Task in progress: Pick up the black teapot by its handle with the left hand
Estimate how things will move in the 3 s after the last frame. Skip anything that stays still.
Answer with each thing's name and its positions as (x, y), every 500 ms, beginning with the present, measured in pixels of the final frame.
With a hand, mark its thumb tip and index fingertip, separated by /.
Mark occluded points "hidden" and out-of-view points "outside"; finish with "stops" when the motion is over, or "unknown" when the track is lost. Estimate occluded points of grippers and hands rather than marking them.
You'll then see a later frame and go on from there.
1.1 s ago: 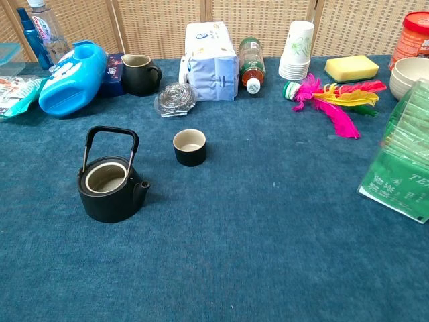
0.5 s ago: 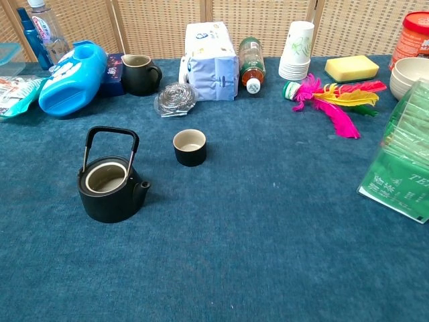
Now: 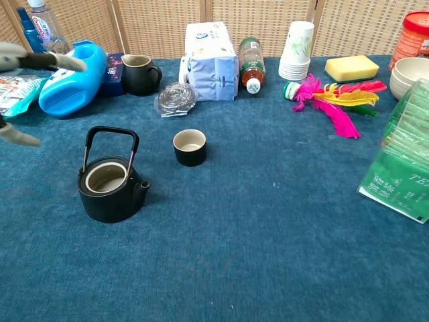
black teapot: (111, 181) (111, 181) (111, 181) (111, 181) (113, 159) (115, 112) (111, 93)
five-fingered robot hand: (40, 143)/(86, 67) (92, 151)/(133, 81) (117, 149)/(153, 85) (130, 145)/(151, 103) (122, 120)/(109, 104) (115, 70)/(99, 53) (111, 49)/(93, 33)

